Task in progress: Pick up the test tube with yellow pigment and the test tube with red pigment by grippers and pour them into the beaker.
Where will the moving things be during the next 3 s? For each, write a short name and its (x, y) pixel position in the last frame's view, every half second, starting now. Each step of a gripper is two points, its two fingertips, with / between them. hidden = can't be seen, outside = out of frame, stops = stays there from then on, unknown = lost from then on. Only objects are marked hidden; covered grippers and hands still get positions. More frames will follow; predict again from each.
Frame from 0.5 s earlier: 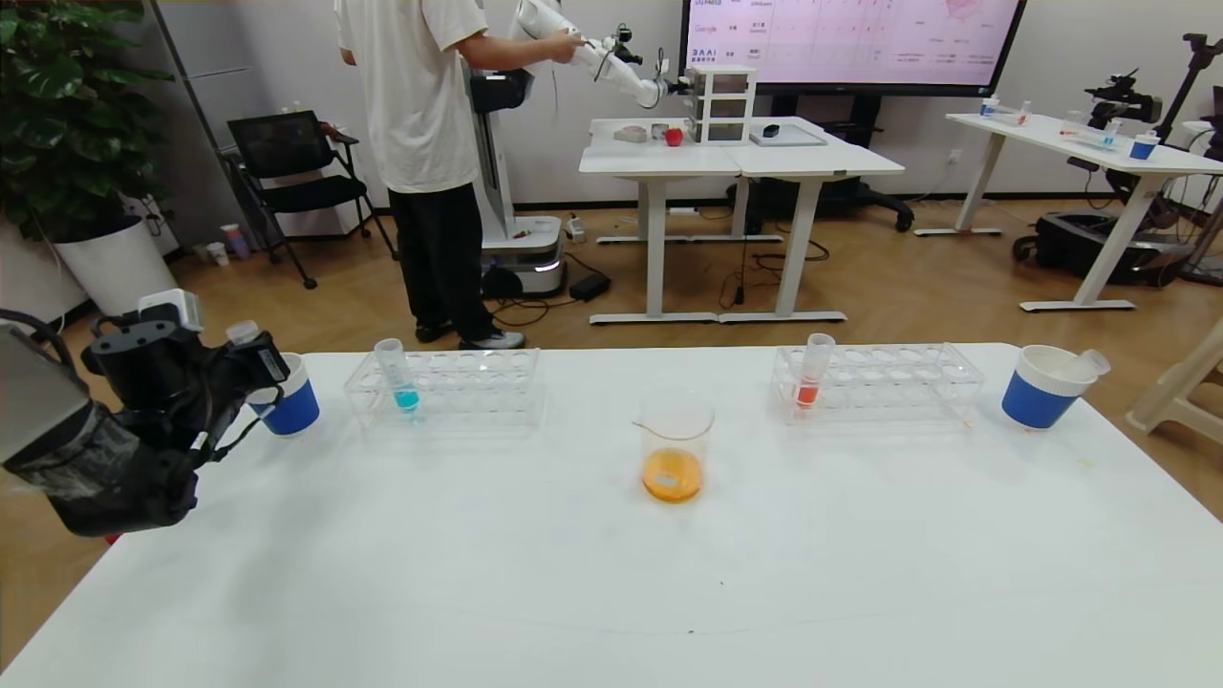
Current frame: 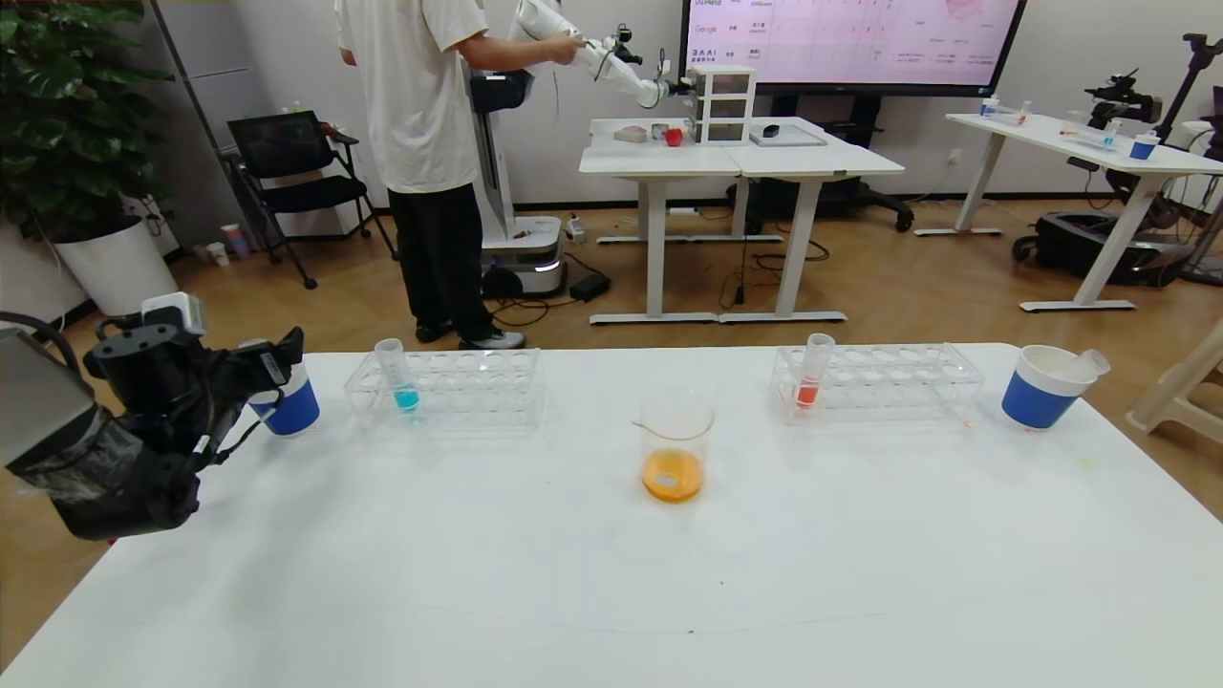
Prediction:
robot's left gripper: (217, 353)/(298, 333) (230, 308)/(313, 290) (330, 243)/(416, 239) (269, 169)/(380, 172) (18, 224)/(189, 240) outside outside

